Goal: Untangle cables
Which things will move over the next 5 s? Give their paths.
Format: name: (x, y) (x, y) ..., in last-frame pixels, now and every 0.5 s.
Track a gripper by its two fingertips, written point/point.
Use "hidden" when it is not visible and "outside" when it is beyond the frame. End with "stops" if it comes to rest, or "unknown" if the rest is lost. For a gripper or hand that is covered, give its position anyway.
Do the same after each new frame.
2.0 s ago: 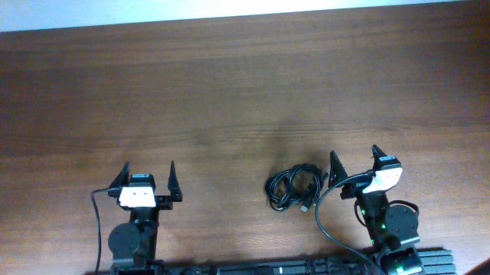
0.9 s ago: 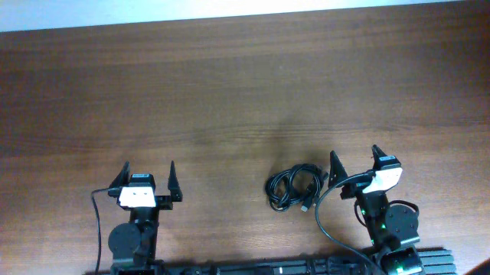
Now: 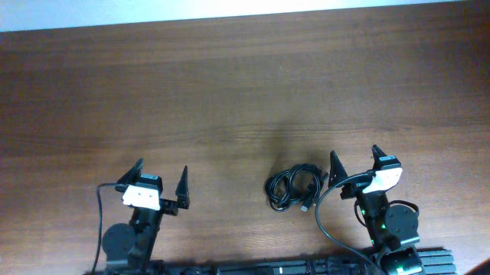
black cable bundle: (296, 187) (296, 187) (296, 187) (296, 187) (295, 187) (293, 183) (289, 172) (284, 170) (282, 174) (278, 167) (275, 144)
robot's left gripper: (143, 159)/(184, 166) (163, 140)/(200, 152) (197, 140)/(228, 164) (197, 141)/(228, 164) (197, 138)/(229, 162) (197, 136)/(229, 160) (240, 152)/(257, 185) (283, 149)/(287, 191) (274, 144)/(274, 175) (275, 161)/(275, 170) (271, 144)/(271, 145)
robot's right gripper: (334, 152)/(371, 147) (334, 152)/(371, 147) (334, 156)/(371, 150) (311, 161)/(345, 153) (295, 182)/(315, 162) (308, 184)/(308, 183) (312, 170)/(313, 169) (312, 165)/(312, 165) (310, 165)/(310, 165) (305, 160)/(305, 160) (303, 139)/(335, 112)

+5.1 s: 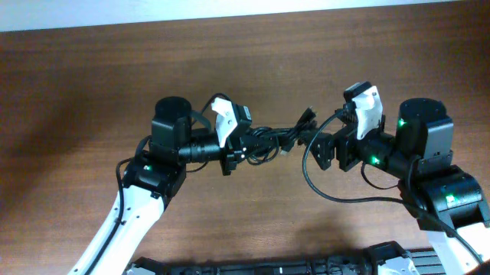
black cable bundle: (274, 140) (285, 112) (292, 92) (296, 88) (273, 93) (278, 98) (270, 93) (272, 91) (291, 96) (299, 104) (260, 105)
robot's left gripper: (271, 140)/(272, 141) (266, 120)/(267, 122) (280, 110)/(281, 112) (268, 90)/(269, 91) (232, 67)/(234, 68) (253, 99)/(254, 101) (220, 75)/(221, 76) (226, 79)/(227, 80) (249, 123)/(250, 125) (251, 130)/(251, 131) (240, 93)/(241, 95)
robot's right gripper: (301, 134)/(333, 113) (300, 120)/(317, 116) (299, 119)/(306, 112) (298, 116)/(298, 116) (294, 136)/(294, 136) (296, 124)/(296, 124) (292, 136)/(292, 136) (301, 119)/(301, 119) (304, 96)/(304, 96) (326, 92)/(326, 92) (332, 122)/(335, 121)

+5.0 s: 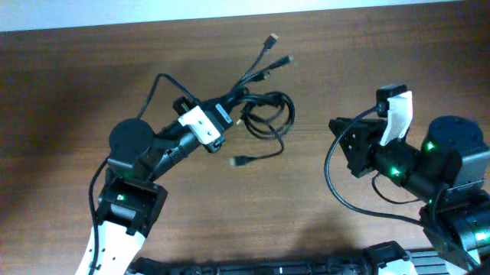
black cable bundle: (260, 105) (264, 105) (267, 105) (271, 105) (277, 112) (265, 96) (256, 99) (276, 116) (293, 114) (312, 111) (314, 110)
robot's left gripper: (240, 93)/(241, 95) (250, 105)/(251, 106) (251, 103)/(252, 104) (251, 102)/(252, 104) (250, 120)/(251, 121) (234, 92)/(235, 94) (232, 83)/(233, 84) (255, 99)/(256, 101) (276, 96)/(277, 98) (294, 108)/(295, 109) (295, 111)/(296, 112)
robot's right gripper: (332, 122)/(335, 121) (308, 124)/(331, 111) (289, 124)/(298, 121) (294, 118)/(294, 118) (292, 98)/(292, 98) (323, 104)/(326, 104) (317, 111)/(334, 109) (311, 122)/(325, 112) (310, 131)/(315, 114) (314, 108)/(320, 100) (315, 100)/(315, 100)

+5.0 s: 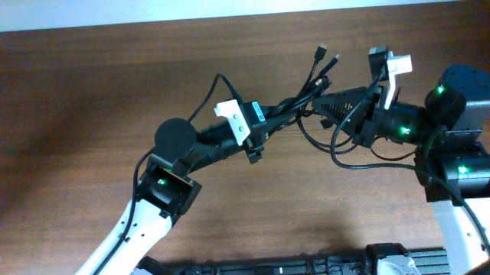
black cable bundle: (314, 109) (315, 114) (309, 121) (270, 133) (283, 115) (293, 130) (289, 136) (285, 127) (257, 128) (263, 117) (272, 109)
robot's left gripper: (296, 111)/(296, 112) (293, 127)/(293, 128) (273, 131)/(274, 132) (267, 112)/(268, 113) (268, 101)/(269, 102) (275, 124)/(276, 126) (277, 127)/(278, 128) (256, 120)/(257, 121) (238, 118)/(239, 119) (250, 92)/(251, 94) (259, 92)/(260, 93)
robot's right gripper: (315, 101)/(315, 101) (316, 93)/(316, 92) (329, 77)/(329, 77) (337, 80)/(341, 68) (339, 86)/(354, 85) (320, 102)/(326, 90) (299, 110)/(309, 97) (328, 120)/(351, 118) (333, 112)/(354, 115) (320, 107)/(324, 105) (282, 106)/(302, 104)

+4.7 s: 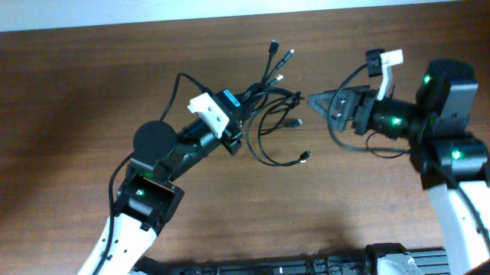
black cable bundle: (269, 112) (273, 108) (276, 118) (277, 113) (279, 107) (264, 95) (245, 83) (230, 101) (216, 127) (212, 127) (218, 98)
robot's left gripper: (259, 93)/(260, 94) (265, 95)/(266, 96) (262, 92)/(263, 93) (241, 102)/(242, 103) (223, 98)/(224, 99) (184, 81)/(186, 82) (149, 70)/(151, 71) (129, 66)/(131, 67) (151, 78)/(152, 78) (182, 99)/(184, 99) (185, 62)/(186, 63)
robot's right gripper: (310, 99)/(323, 95) (286, 98)/(307, 100) (307, 103)/(325, 108) (342, 109)/(370, 125) (354, 112)/(383, 134) (371, 115)/(403, 138) (368, 115)/(399, 138) (373, 125)/(373, 125) (348, 120)/(377, 125) (343, 133)/(375, 137) (311, 138)/(340, 132)

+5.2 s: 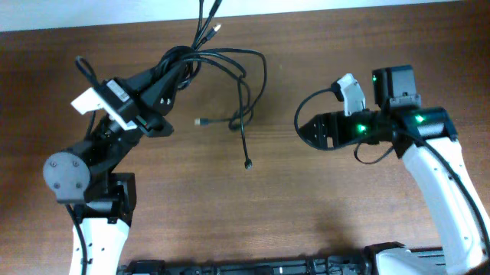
black cable bundle: (222, 80) (211, 82) (199, 76) (178, 76) (179, 79) (195, 92) (205, 108) (207, 112) (216, 114) stops
robot's left gripper: (180, 59)/(182, 61) (170, 63)/(171, 65) (143, 57)/(145, 59) (125, 51)/(127, 52) (116, 33)/(118, 34) (132, 70)/(133, 69) (145, 116)/(182, 115) (149, 116)/(181, 128) (189, 110)/(216, 133) (229, 115)/(249, 138) (230, 116)/(249, 138)
robot's right gripper: (301, 131)/(327, 126) (243, 147)/(263, 131) (228, 132)/(246, 112) (194, 136)/(201, 122) (208, 133)/(208, 133) (254, 120)/(254, 120) (265, 120)/(265, 120) (265, 119)/(265, 119) (260, 112)/(260, 112) (253, 110)/(253, 110) (252, 108)/(252, 108)

